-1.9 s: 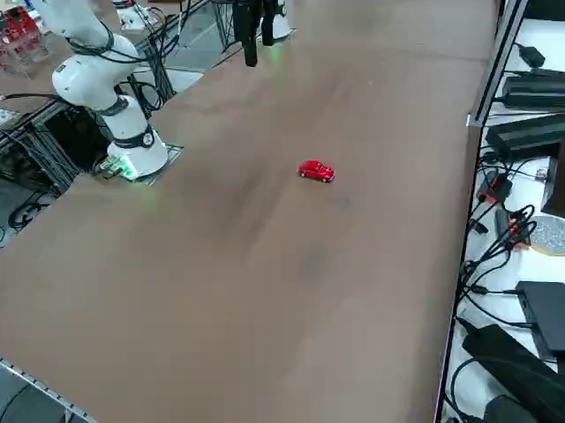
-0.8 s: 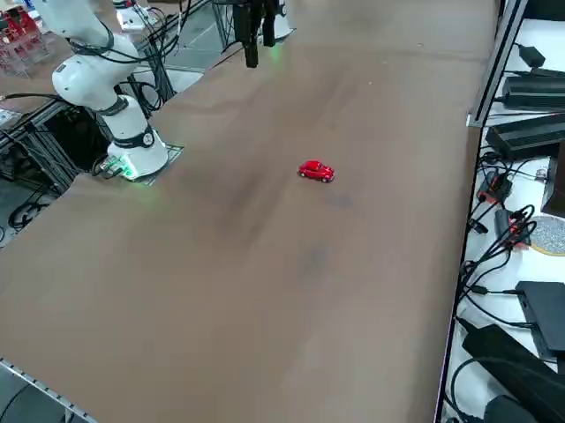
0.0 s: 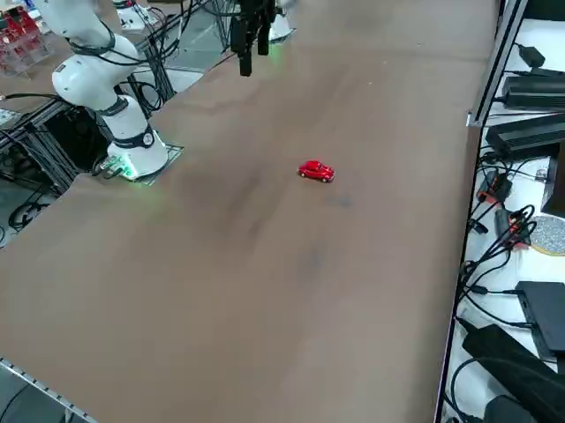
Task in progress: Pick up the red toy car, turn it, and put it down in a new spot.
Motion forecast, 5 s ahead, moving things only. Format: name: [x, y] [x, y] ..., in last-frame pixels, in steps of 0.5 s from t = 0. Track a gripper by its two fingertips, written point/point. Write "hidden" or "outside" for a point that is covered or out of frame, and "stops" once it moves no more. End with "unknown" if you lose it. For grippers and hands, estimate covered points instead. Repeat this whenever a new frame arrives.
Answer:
red toy car: [316, 171] [316, 171] [316, 171] [316, 171] [316, 171] [316, 171] [316, 171] [316, 167] [311, 153] [305, 138] [307, 142]
gripper: [246, 76]/[263, 55] [266, 97]/[281, 77] [311, 126]/[324, 107] [321, 158]/[334, 139] [314, 170]/[326, 151] [311, 176]/[323, 157] [311, 179]/[322, 161] [314, 178]/[321, 167] [311, 172]/[318, 161] [301, 142]/[312, 131] [298, 137]/[315, 127]

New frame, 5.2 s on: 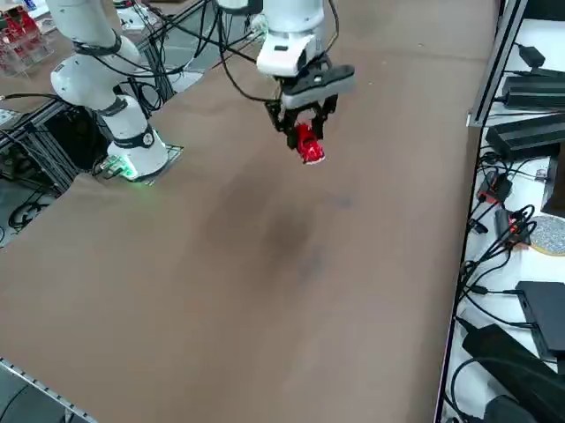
red toy car: [307, 144] [294, 219] [281, 295] [271, 343] [268, 355] [271, 358] stops
gripper: [295, 149]/[316, 142] [275, 222]/[298, 221] [272, 309]/[295, 311] [259, 341]/[281, 345] [255, 355]/[276, 360] [261, 356]/[282, 361] [263, 357]/[284, 364] [264, 357]/[284, 363] [263, 357]/[283, 363] [253, 352]/[290, 365] [247, 343]/[287, 352]

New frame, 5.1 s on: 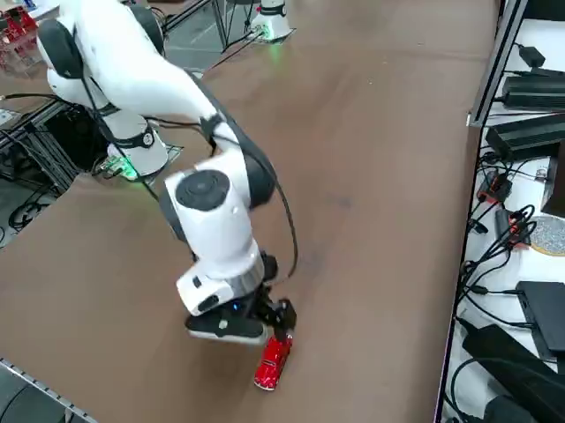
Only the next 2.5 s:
gripper: [240, 333]/[282, 339] [203, 284]/[249, 276] [208, 206]/[248, 181] [250, 105]/[279, 77] [261, 44]/[279, 25] [254, 61]/[271, 42]

